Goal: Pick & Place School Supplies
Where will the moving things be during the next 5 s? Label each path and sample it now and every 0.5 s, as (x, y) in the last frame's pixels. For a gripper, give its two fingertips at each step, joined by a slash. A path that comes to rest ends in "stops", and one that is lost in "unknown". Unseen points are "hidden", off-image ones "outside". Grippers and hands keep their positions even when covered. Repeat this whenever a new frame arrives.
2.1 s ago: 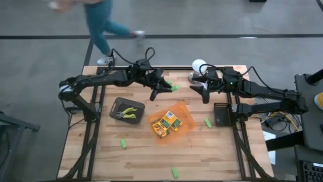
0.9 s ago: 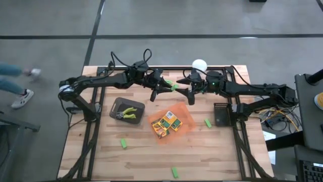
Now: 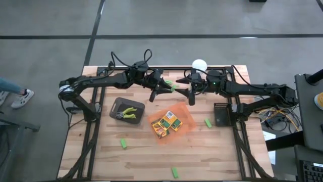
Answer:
robot's left gripper: (172, 90)/(172, 92) (172, 91)/(171, 94) (172, 91)/(172, 93) (173, 89)/(172, 92) (173, 89)/(172, 92) (173, 89)/(172, 91) (173, 89)/(172, 91) (173, 89)/(172, 91) (173, 88)/(173, 91) (174, 86)/(173, 91) (174, 83)/(173, 91)

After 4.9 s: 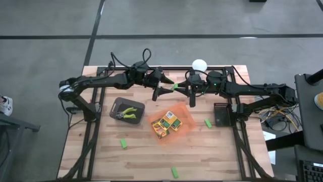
green eraser: (175, 87) (176, 87) (189, 84) (206, 86) hidden (225, 112) (224, 113) (224, 114) (221, 113) (217, 113) (217, 112)
robot's right gripper: (175, 89)/(175, 86) (175, 89)/(176, 86) (188, 85)/(189, 82) (203, 88)/(204, 86) (221, 98)/(223, 97) (223, 110)/(226, 110) (222, 110)/(225, 110) (222, 112)/(225, 111) (215, 112)/(218, 111) stops

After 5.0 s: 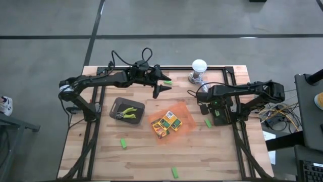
robot's left gripper: (171, 80)/(171, 88) (171, 80)/(171, 88) (171, 80)/(171, 88) (171, 80)/(171, 88) (167, 74)/(170, 82) (151, 65)/(155, 72) (144, 59)/(149, 65) (144, 59)/(149, 65) (144, 59)/(149, 65) (144, 59)/(149, 65) (150, 74)/(149, 81)
robot's right gripper: (214, 111)/(217, 110) (215, 112)/(220, 111) (214, 113)/(220, 111) (211, 109)/(216, 107) (199, 96)/(203, 93) (177, 85)/(180, 81) (173, 80)/(175, 76) (170, 77)/(172, 73) stops

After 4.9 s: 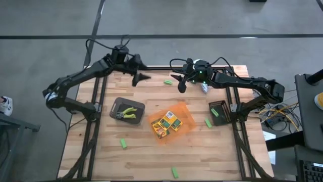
robot's left gripper: (150, 69)/(151, 76) (143, 77)/(142, 84) (136, 87)/(135, 95) (134, 89)/(133, 96) (135, 92)/(134, 99) (134, 97)/(133, 104) stops
robot's right gripper: (171, 75)/(172, 72) (171, 75)/(172, 71) (171, 75)/(172, 71) (173, 78)/(174, 74) (171, 77)/(172, 74) (164, 79)/(165, 75) (162, 72)/(163, 68) (162, 73)/(163, 69) (163, 75)/(164, 72) (164, 80)/(165, 77) (166, 83)/(167, 80)

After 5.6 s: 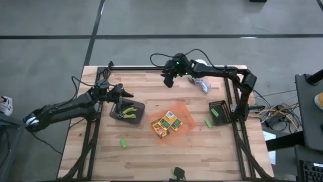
robot's right gripper: (161, 75)/(162, 73) (165, 77)/(166, 75) (169, 79)/(170, 77) (167, 86)/(167, 84) (169, 83)/(170, 82) (167, 82)/(169, 80) (168, 84)/(170, 80) (167, 83)/(169, 80) (167, 84)/(169, 81) stops

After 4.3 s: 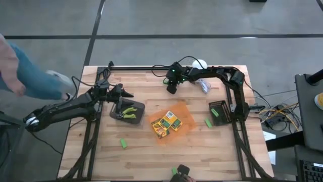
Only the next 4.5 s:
green eraser: (167, 81) (167, 81) (167, 81) (167, 80) (166, 77) (163, 69) (163, 59) (175, 62) (187, 71) (196, 80)
robot's right gripper: (167, 84)/(168, 81) (168, 85)/(169, 82) (168, 84)/(169, 83) (168, 84)/(169, 83) (167, 80)/(167, 78) (162, 70)/(163, 69) (164, 60)/(165, 58) (178, 64)/(179, 61) (187, 72)/(188, 69) (199, 86)/(200, 84)

